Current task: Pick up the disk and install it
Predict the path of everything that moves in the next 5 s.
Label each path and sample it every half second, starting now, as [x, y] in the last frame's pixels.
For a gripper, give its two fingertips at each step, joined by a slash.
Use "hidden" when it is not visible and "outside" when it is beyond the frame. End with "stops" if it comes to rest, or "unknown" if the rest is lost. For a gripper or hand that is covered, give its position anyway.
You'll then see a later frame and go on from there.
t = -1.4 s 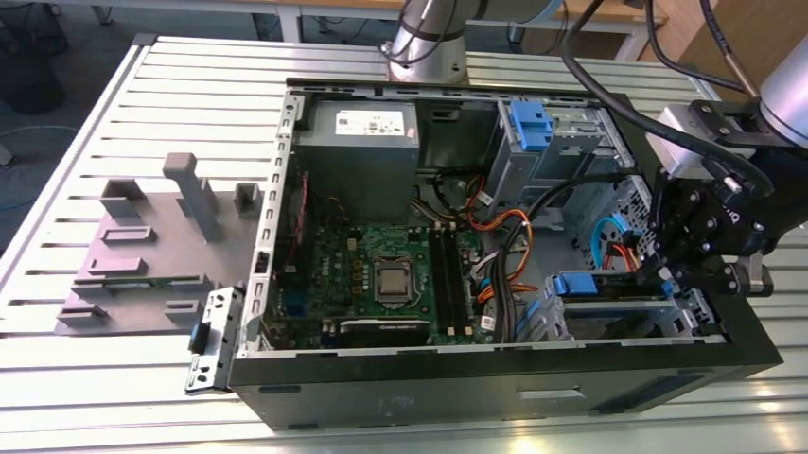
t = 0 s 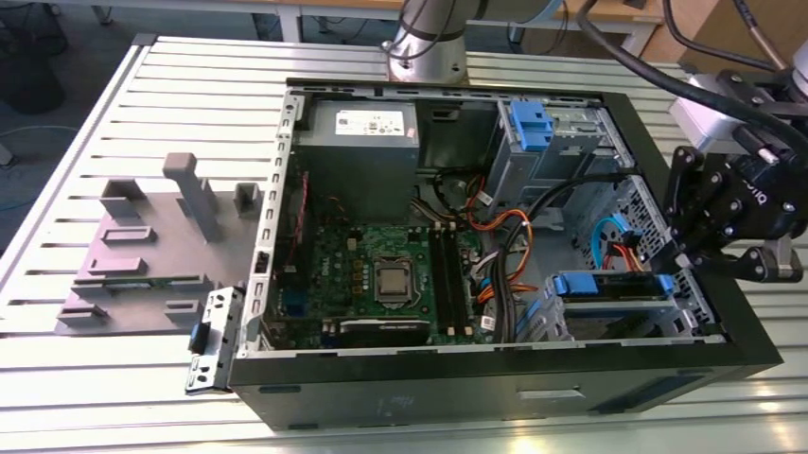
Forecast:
gripper: [675, 265]/[676, 265] [675, 261]/[676, 261] [680, 254]/[681, 255] [686, 248]/[686, 249] [690, 245]/[690, 245] [690, 244]/[690, 245] [690, 244]/[690, 244] [690, 244]/[691, 244] [688, 241]/[692, 247] [683, 229]/[700, 258] [681, 226]/[702, 261]

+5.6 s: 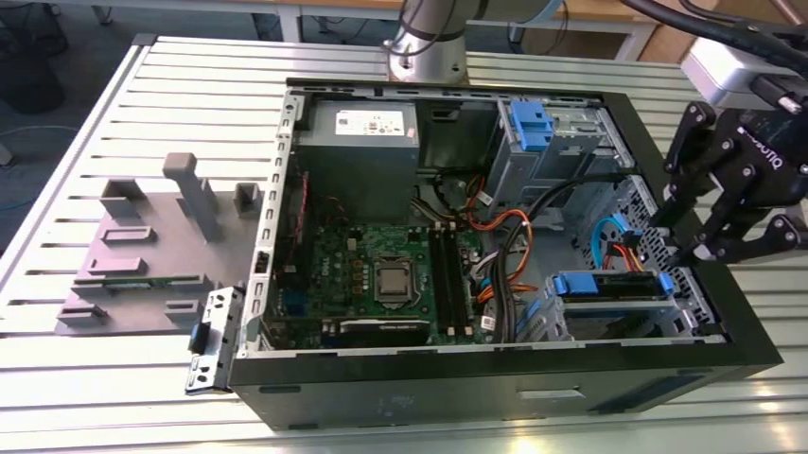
gripper: [669, 223]/[689, 258] [658, 223]/[677, 257] [652, 226]/[670, 260] [647, 228]/[665, 262] [646, 229]/[664, 263] [646, 229]/[664, 263] [648, 235]/[660, 257] [652, 244]/[655, 249] [654, 246]/[654, 247] [652, 244]/[655, 249] [650, 240]/[657, 253]

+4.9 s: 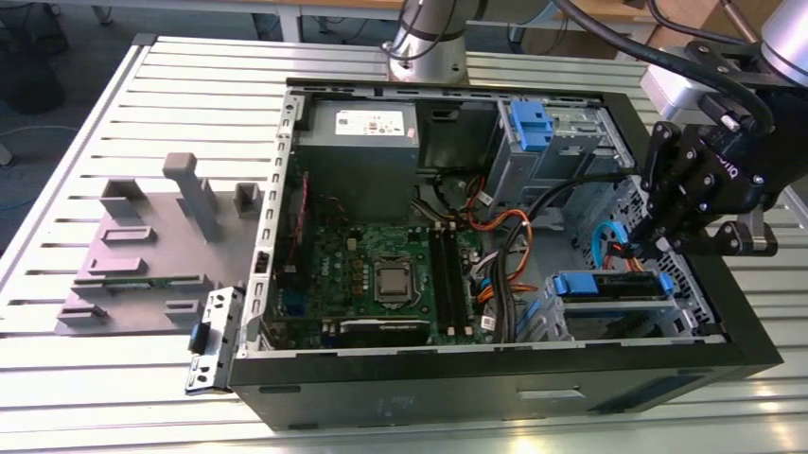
gripper: [650, 240]/[657, 253] [648, 241]/[655, 254] [643, 244]/[649, 257] [640, 247]/[647, 259] [640, 247]/[647, 259] [642, 250]/[645, 256] [642, 250]/[645, 256] [643, 255]/[646, 261] [646, 264]/[648, 270] stops

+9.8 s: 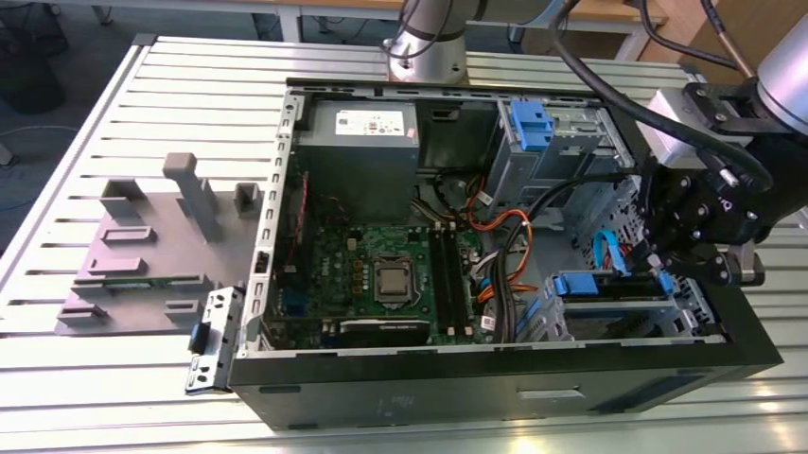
gripper: [648, 264]/[648, 264] [646, 267]/[646, 268] [643, 270]/[643, 270] [642, 271]/[642, 272] [641, 272]/[642, 272] [640, 273]/[640, 274] [641, 273]/[641, 273] [648, 265]/[648, 266] [654, 258]/[654, 258] [659, 253]/[659, 254] [666, 246]/[666, 246]

